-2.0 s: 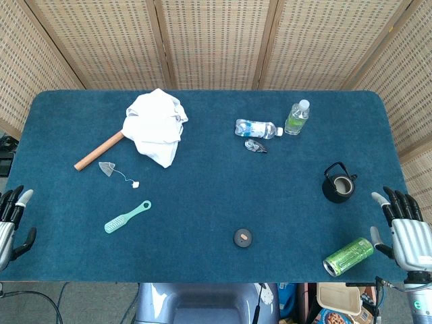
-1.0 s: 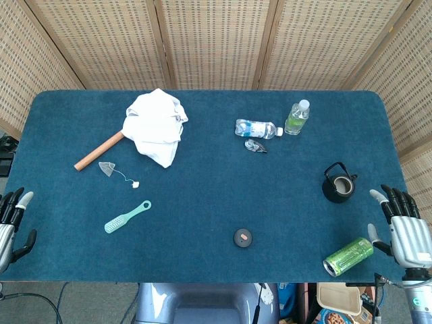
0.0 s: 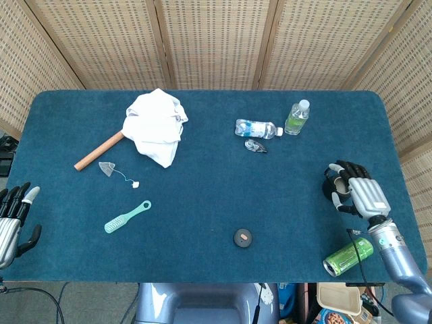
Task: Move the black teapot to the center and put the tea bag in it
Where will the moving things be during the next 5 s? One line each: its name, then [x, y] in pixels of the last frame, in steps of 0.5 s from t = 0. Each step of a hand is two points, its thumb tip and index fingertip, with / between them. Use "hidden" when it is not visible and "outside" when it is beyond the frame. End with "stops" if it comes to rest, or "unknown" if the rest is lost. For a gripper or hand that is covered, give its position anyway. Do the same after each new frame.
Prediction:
right robot hand: [334, 194]/[330, 166] [342, 184]/[341, 160] [355, 183]/[355, 161] [354, 181]/[353, 160] [343, 183]/[340, 161] [328, 189]/[323, 168] [313, 203]/[304, 182] [313, 201]/[304, 180] [314, 193]/[307, 173] [320, 196]/[313, 177] [325, 202]/[320, 186]

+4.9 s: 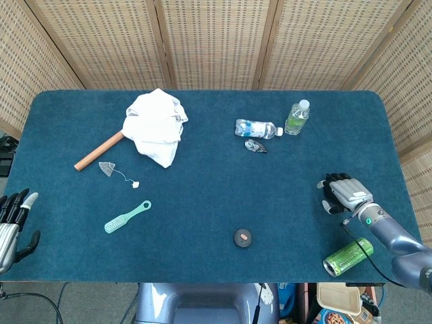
black teapot: [338, 190] [340, 191] [340, 192] [340, 192] [340, 192] [340, 192] [339, 192] [334, 199] [322, 213] [308, 212] [284, 210]
left robot hand: [38, 232]/[37, 194] [43, 229]/[43, 192] [45, 227]/[46, 190] [45, 226]/[46, 189] [45, 228]/[46, 191] [44, 229]/[45, 192] [42, 230]/[43, 192] [41, 230]/[41, 192] [41, 229]/[41, 192] [40, 229]/[40, 191] [38, 230]/[38, 192]
right robot hand: [323, 202]/[319, 186] [331, 205]/[325, 188] [335, 208]/[335, 186] [337, 212]/[343, 190] [335, 216]/[340, 194] [333, 219]/[337, 197] [331, 220]/[335, 198] [333, 217]/[337, 200] [330, 209]/[334, 200] [314, 208]/[319, 198] [290, 205]/[295, 194]

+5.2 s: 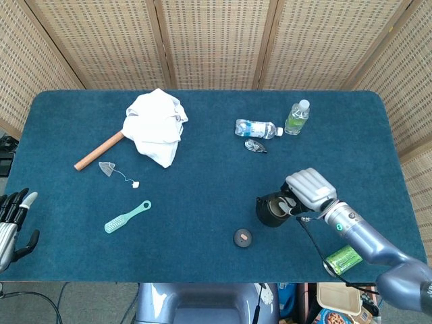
black teapot: [274, 209] [257, 201] [243, 199] [233, 201] [222, 207] [216, 211] stops
left robot hand: [37, 231]/[36, 193] [33, 233]/[31, 195] [30, 235]/[28, 198] [29, 238]/[26, 201] [25, 240]/[23, 203] [24, 242]/[20, 204] [23, 242]/[20, 205] [24, 241]/[20, 204] [25, 240]/[22, 203] [31, 236]/[29, 199] [37, 228]/[38, 191]
right robot hand: [281, 205]/[285, 192] [261, 201]/[264, 188] [246, 198]/[248, 186] [235, 199]/[236, 188] [224, 205]/[223, 193] [217, 210]/[215, 197] [216, 212]/[212, 198] [217, 212]/[212, 197] [222, 207]/[215, 188] [242, 197]/[231, 175] [280, 187]/[270, 164]

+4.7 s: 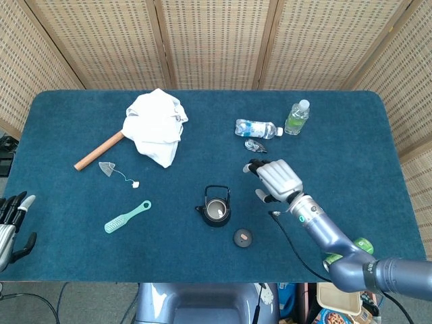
left robot hand: [34, 234]/[34, 196] [40, 223]/[42, 186] [55, 220]/[64, 185] [75, 213]/[89, 183] [99, 202]/[115, 178] [115, 191]/[128, 172] [123, 188]/[132, 173] [126, 187]/[132, 175] [129, 188]/[134, 177] [132, 189]/[136, 179] [134, 189]/[137, 180]
right robot hand: [257, 191]/[244, 169] [300, 184]/[292, 160] [322, 195]/[316, 170] [338, 203]/[334, 178] [344, 206]/[341, 180] [346, 207]/[344, 181] [348, 206]/[346, 180] [350, 207]/[347, 182] [351, 207]/[348, 182] [354, 209]/[352, 183] [356, 209]/[355, 184]

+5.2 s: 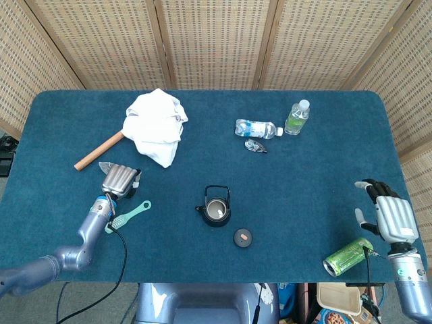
tea bag with string and tag: [109, 170] [109, 170] [109, 170] [109, 170] [109, 170] [109, 170] hidden [162, 212] [181, 215] hidden [201, 227]
left robot hand: [134, 189]/[138, 181] [136, 188]/[138, 183] [136, 188]/[138, 183] [136, 186]/[138, 182] [136, 183]/[138, 181] [135, 179]/[137, 177] [130, 178]/[132, 176] [134, 181]/[137, 179] [149, 184]/[153, 182] [173, 189]/[178, 188] [188, 196]/[192, 195]
right robot hand: [357, 209]/[356, 184] [360, 211]/[358, 185] [360, 211]/[359, 186] [360, 211]/[359, 186] [361, 211]/[359, 185] [360, 210]/[359, 184] [357, 210]/[355, 184] [353, 211]/[352, 186] [351, 213]/[350, 187] [352, 215]/[352, 190] [355, 219]/[355, 192]

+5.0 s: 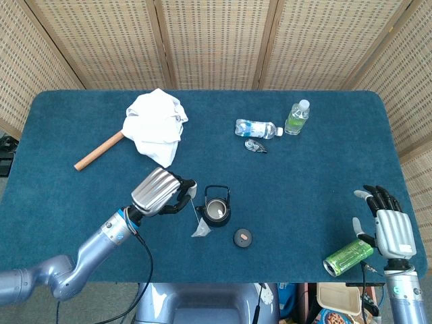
tea bag with string and tag: [201, 227] [198, 201] [195, 199] [207, 207] [223, 207] [226, 206] [222, 206] [215, 209] stops
left robot hand: [188, 196]/[192, 195] [198, 198]/[202, 196] [207, 193]/[211, 191] [214, 193]/[217, 191] [218, 195]/[222, 193] [213, 195]/[216, 193] [204, 194]/[207, 192] [199, 198]/[203, 196] [196, 201]/[204, 196] [192, 202]/[209, 192] [185, 213]/[207, 202]
right robot hand: [355, 219]/[355, 192] [357, 220]/[357, 194] [361, 219]/[361, 193] [363, 219]/[363, 194] [364, 219]/[365, 194] [363, 220]/[364, 194] [362, 220]/[362, 194] [359, 220]/[359, 194] stops

